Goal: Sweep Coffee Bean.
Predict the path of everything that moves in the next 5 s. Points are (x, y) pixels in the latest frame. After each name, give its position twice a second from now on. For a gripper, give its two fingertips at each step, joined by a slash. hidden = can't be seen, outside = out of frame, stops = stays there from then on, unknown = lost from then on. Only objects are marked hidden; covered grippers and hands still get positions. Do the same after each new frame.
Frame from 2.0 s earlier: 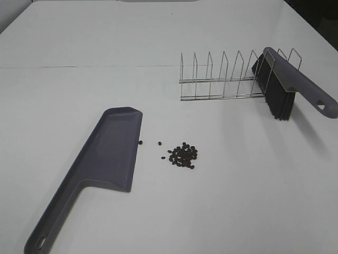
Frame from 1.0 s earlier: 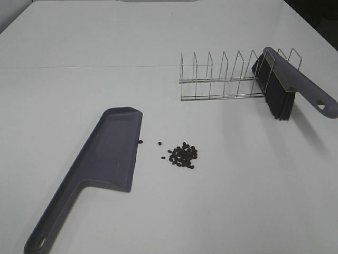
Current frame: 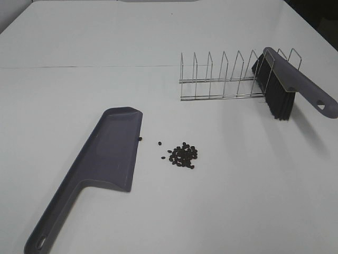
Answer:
left gripper: outside outside outside outside outside outside outside outside (32, 193)/(78, 204) (40, 198)/(78, 207) (51, 201)/(76, 207)

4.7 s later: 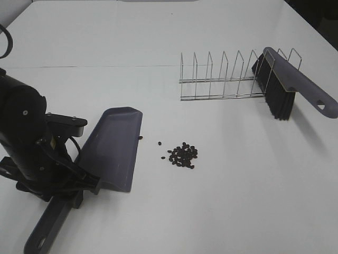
gray dustpan: (94, 169) (95, 170) (92, 169) (87, 167) (87, 166) (88, 164) stops
left gripper: (46, 201)/(77, 208) (54, 202)/(74, 207) (50, 199)/(69, 204) (44, 195)/(64, 201) (44, 194)/(64, 199) (46, 192)/(65, 197) (47, 191)/(66, 196) stops
right gripper: outside outside outside outside outside outside outside (287, 65)/(334, 64) (270, 63)/(315, 62) (272, 76)/(314, 75) (276, 84)/(314, 82)

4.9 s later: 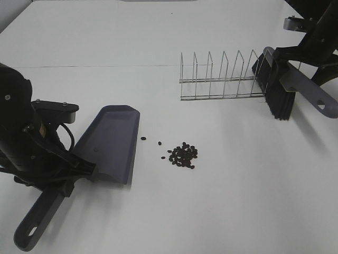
gray dustpan: (89, 164) (89, 162) (89, 159) (88, 158) (86, 163) (94, 166) (103, 161) (107, 158) stops
gray hand brush with black bristles: (288, 85) (297, 74) (306, 64) (314, 60) (313, 88) (302, 113) (297, 127) (271, 144) (236, 163) (193, 174) (182, 156)
left gripper: (48, 192)/(68, 197) (48, 189)/(68, 195) (49, 187)/(69, 192) (48, 187)/(68, 191) (45, 192)/(65, 197) (51, 195)/(71, 201) (61, 187)/(78, 193) (64, 183)/(82, 190) stops
right gripper: (274, 86)/(313, 85) (284, 78)/(316, 76) (294, 69)/(319, 67) (303, 68)/(323, 66) (303, 97)/(324, 95) (290, 125)/(312, 123) (280, 134)/(301, 132) (253, 149)/(275, 146) (217, 168)/(241, 166) (175, 177)/(200, 178) (165, 158)/(189, 158)

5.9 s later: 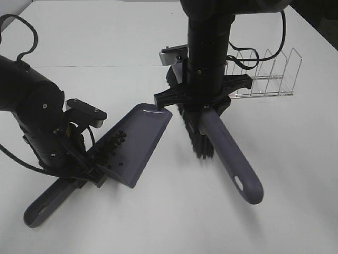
gray dustpan: (109, 158) (111, 158) (113, 158) (115, 159) (117, 158) stops
gray hand brush with black bristles: (210, 126) (230, 124) (250, 122) (270, 120) (295, 121) (289, 114) (297, 107) (285, 91) (280, 87) stops
pile of coffee beans: (110, 148) (111, 148) (113, 148) stops
left gripper: (64, 180)/(80, 188) (67, 182)/(84, 189) (70, 184)/(87, 190) (73, 186)/(91, 192) (77, 188)/(95, 193) stops
right gripper: (192, 133)/(214, 130) (211, 131)/(233, 128) (230, 129)/(252, 126) (249, 127)/(272, 124) (284, 135)/(306, 132) (277, 124)/(297, 122) (286, 121)/(306, 118) (270, 100)/(289, 98) (266, 95)/(285, 94) (263, 93)/(282, 93) (262, 81)/(284, 82)

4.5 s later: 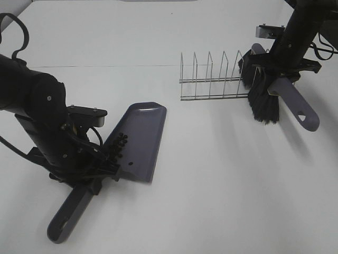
gray dustpan: (117, 160) (118, 159) (119, 156) (129, 143) stops
pile of coffee beans: (116, 148) (116, 148) (116, 146) (122, 135) stops
left gripper: (78, 189)/(96, 195) (78, 190)/(97, 194) (81, 188)/(100, 192) (95, 172)/(114, 176) (93, 168)/(121, 172) (65, 146)/(99, 149) (28, 117)/(67, 119) outside outside outside outside
right gripper: (263, 93)/(282, 93) (262, 81)/(285, 82) (261, 67)/(287, 69) (262, 43)/(289, 47) (261, 38)/(289, 43) (277, 44)/(305, 49) (300, 53)/(329, 57) outside outside outside outside

